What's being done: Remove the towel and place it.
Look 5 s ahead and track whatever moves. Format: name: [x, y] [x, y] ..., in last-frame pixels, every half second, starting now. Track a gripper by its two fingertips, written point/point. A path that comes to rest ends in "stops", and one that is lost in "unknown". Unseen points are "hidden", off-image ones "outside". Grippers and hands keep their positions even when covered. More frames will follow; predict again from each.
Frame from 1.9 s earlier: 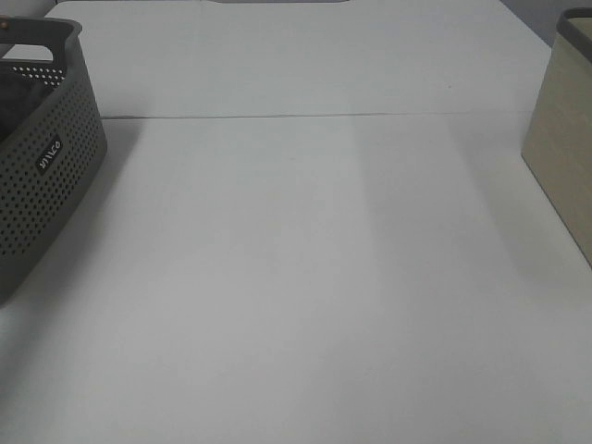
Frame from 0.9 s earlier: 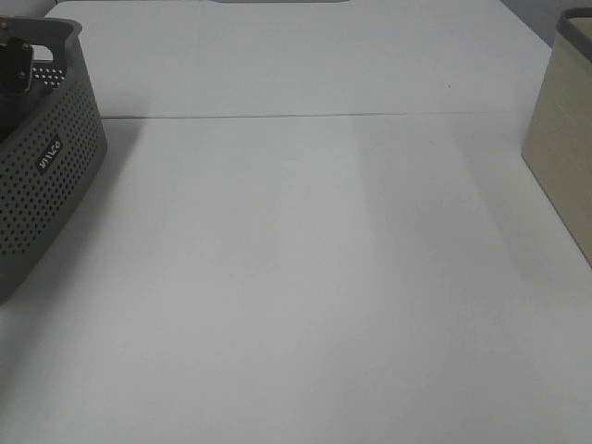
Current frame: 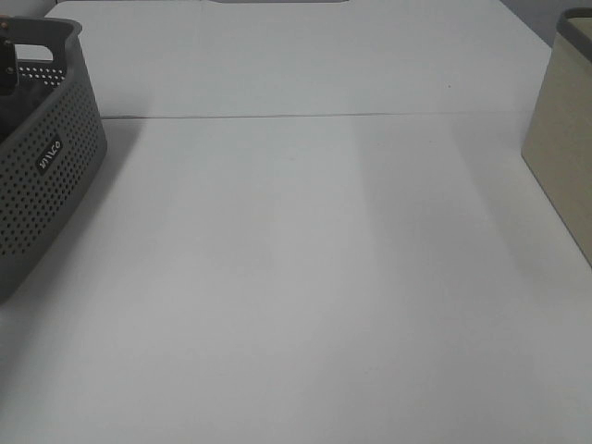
dark grey towel: [17, 102] [17, 102] [17, 101] [16, 99] [20, 74] [54, 67] [124, 67] [173, 71] [187, 76] [191, 76] [195, 76]
right gripper: outside outside outside outside outside outside [573, 142]/[578, 109] [488, 113]/[492, 82] [390, 105]/[392, 75] [330, 130]/[329, 102] [269, 154]/[266, 128]

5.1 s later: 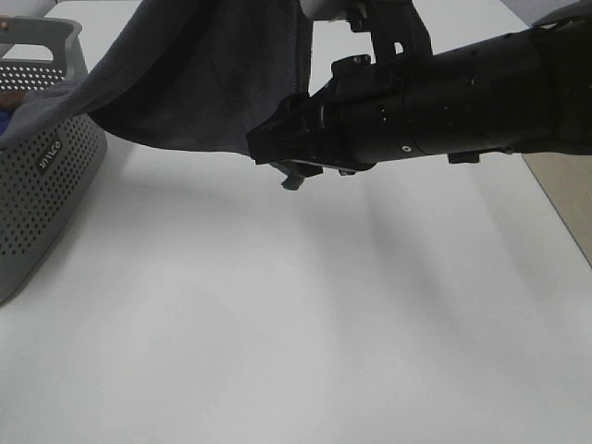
dark grey towel: [196, 76] [202, 79] [204, 78] [205, 79] [195, 89] [186, 98] [217, 102] [310, 98] [254, 87] [260, 78] [293, 65]
right gripper: [253, 161]/[249, 135] [275, 156]/[271, 126] [297, 178]/[294, 148] [300, 192]/[297, 153] outside outside outside outside outside outside outside

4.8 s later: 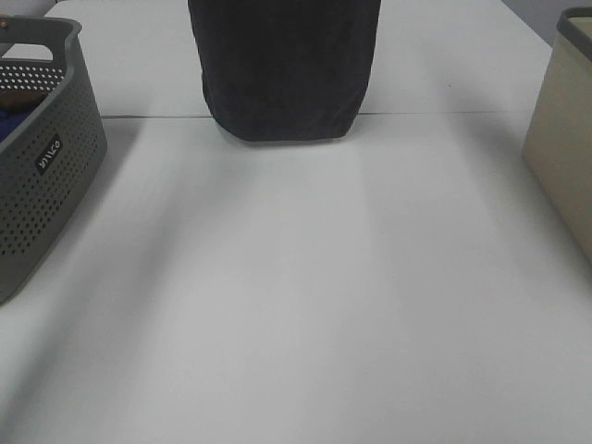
dark grey towel: [285, 65] [305, 66] [314, 69] [318, 77] [297, 80] [283, 84] [282, 98] [283, 100] [282, 106] [308, 208] [302, 282]
left gripper: outside outside outside outside outside outside outside outside outside [91, 241]/[100, 231] [80, 404]/[93, 393]
right gripper: outside outside outside outside outside outside outside outside outside [492, 113]/[502, 122] [508, 255]/[520, 264]

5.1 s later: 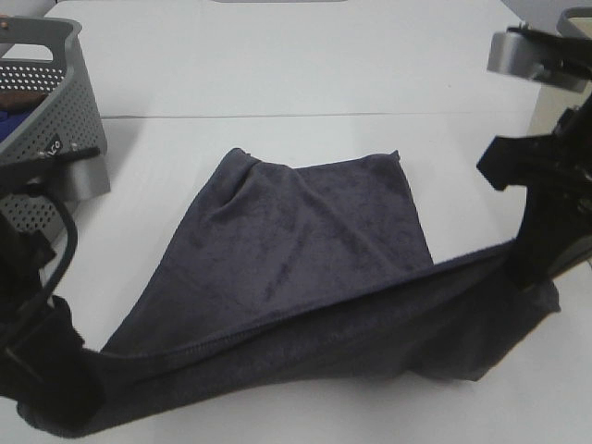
dark grey towel: [301, 291] [305, 309] [306, 321] stops
left gripper: [79, 427]/[92, 416] outside outside outside outside outside [181, 362]/[261, 389] [144, 215]/[211, 226] [119, 174]/[185, 180] [112, 160]/[177, 166] [123, 154]/[183, 152]
right gripper: [511, 276]/[523, 285] outside outside outside outside outside [426, 318]/[502, 317] [420, 159]/[499, 158] [445, 106]/[535, 109] [450, 110]/[534, 119] [430, 127]/[500, 141]

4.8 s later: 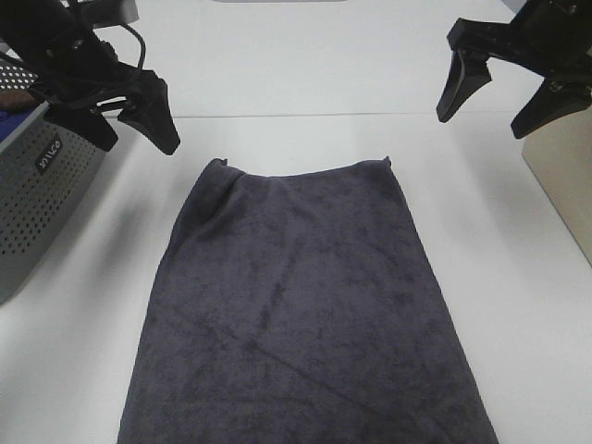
left gripper: [109, 150]/[172, 154] [143, 160]/[199, 150] [173, 170]/[222, 149] [175, 179]/[226, 158] [179, 180]/[232, 156] [196, 187]/[249, 156] [199, 184]/[256, 156] [204, 182]/[271, 161] [207, 181]/[278, 163] [207, 180]/[279, 164] [211, 179]/[266, 176]
right gripper: [441, 121]/[516, 137] [412, 137]/[476, 148] [386, 153]/[440, 162] [382, 170]/[431, 186] [369, 151]/[413, 174] [370, 151]/[413, 173] [377, 154]/[422, 173] [350, 162]/[398, 175] [341, 164]/[388, 173] [340, 163]/[388, 171] [352, 172]/[383, 169]

